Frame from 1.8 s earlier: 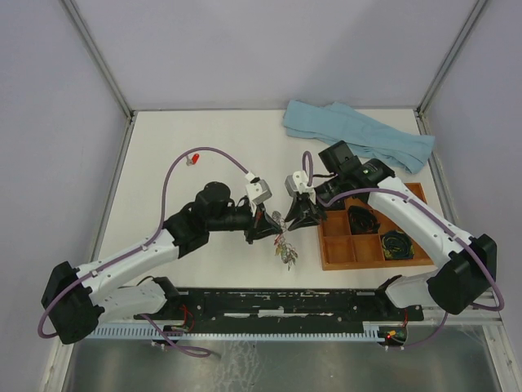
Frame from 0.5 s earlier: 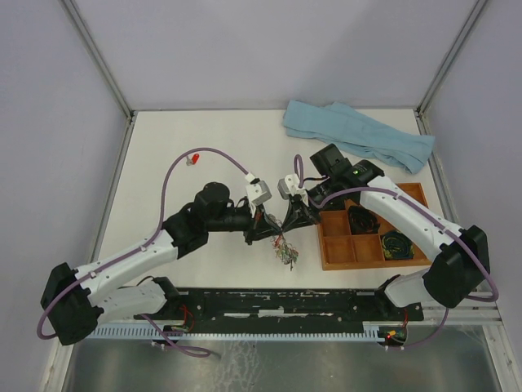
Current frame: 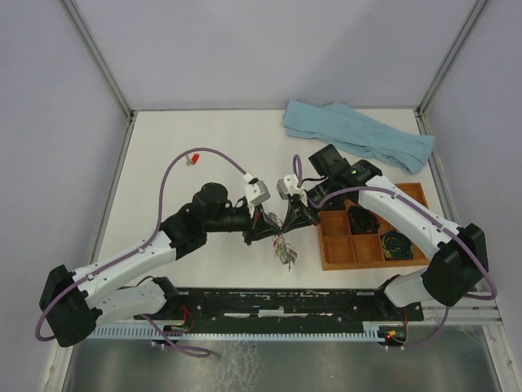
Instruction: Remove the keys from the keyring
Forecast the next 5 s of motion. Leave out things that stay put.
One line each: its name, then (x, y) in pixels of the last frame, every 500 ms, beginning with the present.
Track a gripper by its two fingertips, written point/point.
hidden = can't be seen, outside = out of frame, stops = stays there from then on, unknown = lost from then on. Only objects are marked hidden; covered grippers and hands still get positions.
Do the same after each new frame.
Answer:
robot's left gripper: (281, 230)/(281, 230) (267, 221)/(270, 231) (267, 216)/(270, 225) (266, 215)/(268, 218) (271, 219)/(273, 221) (276, 221)/(277, 222) (278, 222)/(278, 222) (277, 225)/(277, 225) (276, 228)/(276, 228) (266, 222)/(269, 228) (273, 220)/(275, 225)
robot's right gripper: (282, 231)/(282, 231) (281, 224)/(281, 224) stops

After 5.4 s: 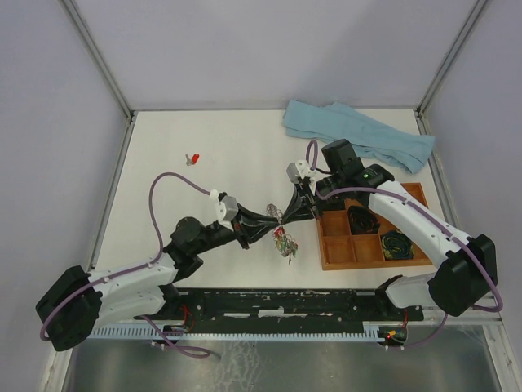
robot's left gripper: (278, 220)/(278, 221) (281, 222)/(281, 222) (281, 223)/(281, 223) (286, 220)/(286, 220) (286, 223)/(286, 223) (286, 223)/(286, 223) (286, 224)/(286, 224) (286, 224)/(286, 224) (265, 213)/(271, 225) (269, 223)/(272, 231) (273, 219)/(274, 222)
robot's right gripper: (281, 220)/(281, 220) (282, 221)/(282, 221) (287, 226)/(285, 223) (290, 229)/(287, 220) (289, 227)/(287, 221) (288, 225)/(287, 222) (287, 225)/(286, 223) stops

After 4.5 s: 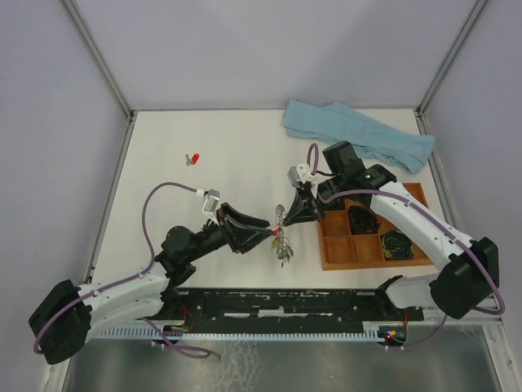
robot's left gripper: (269, 222)/(272, 230) (274, 220)/(274, 223) (278, 226)/(279, 228) (280, 225)/(280, 226) (281, 226)/(281, 227) (281, 227)/(281, 227) (282, 230)/(282, 230) (282, 229)/(282, 229) (276, 225)/(277, 228) (266, 220)/(268, 227) (276, 220)/(277, 223)

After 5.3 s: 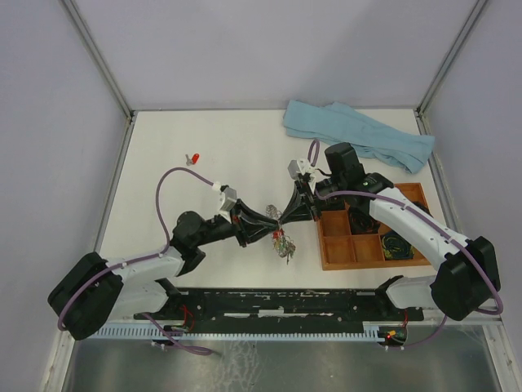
robot's left gripper: (278, 223)/(279, 225) (280, 223)/(280, 223) (274, 219)/(274, 219) (281, 215)/(281, 215) (281, 218)/(281, 218) (282, 220)/(282, 220) (277, 210)/(281, 219) (266, 224)/(271, 236) (276, 226)/(283, 240) (275, 228)/(278, 231) (276, 227)/(278, 230)
robot's right gripper: (280, 220)/(280, 220) (280, 220)/(280, 220) (288, 226)/(285, 214) (288, 227)/(285, 213) (284, 223)/(282, 213) stops

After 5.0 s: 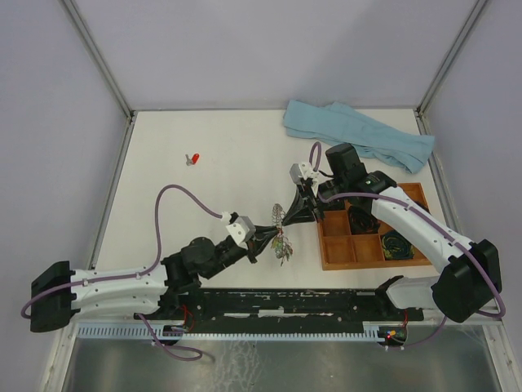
large metal keyring with tagged keys: (281, 234) (280, 234) (280, 234) (281, 234) (282, 234) (285, 234) (294, 232) (281, 237) (279, 239) (286, 237) (287, 237)
robot's left gripper: (277, 227)/(278, 229) (262, 220)/(269, 229) (268, 214)/(274, 224) (275, 224)/(278, 234) (277, 227)/(279, 234) (280, 231)/(280, 231) (283, 232)/(283, 232) (283, 232)/(284, 234) (269, 225)/(271, 233) (277, 231)/(278, 235) (280, 229)/(281, 233)

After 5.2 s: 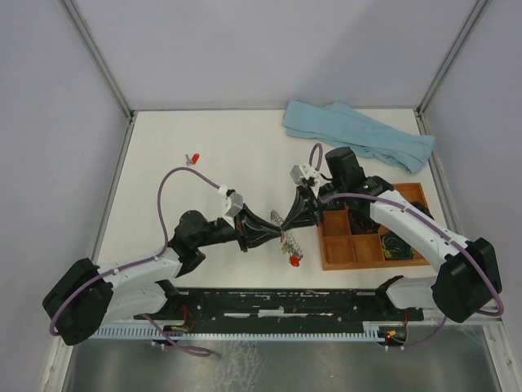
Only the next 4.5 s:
large metal keyring with tagged keys: (287, 238) (288, 239) (281, 235) (279, 229) (282, 233) (281, 233) (275, 231) (279, 235) (283, 238) (285, 240)
robot's left gripper: (281, 230)/(281, 232) (283, 231)/(283, 231) (279, 227)/(279, 227) (278, 219)/(278, 219) (280, 219)/(280, 219) (280, 218)/(280, 218) (281, 217)/(281, 218) (266, 213)/(270, 223) (267, 223)/(270, 228) (274, 226)/(276, 232)
robot's right gripper: (281, 227)/(281, 227) (282, 227)/(282, 227) (290, 227)/(285, 215) (295, 229)/(290, 212) (284, 226)/(281, 216) (281, 220)/(280, 217) (279, 218)/(279, 218) (280, 222)/(280, 222) (284, 230)/(284, 230) (286, 231)/(286, 231)

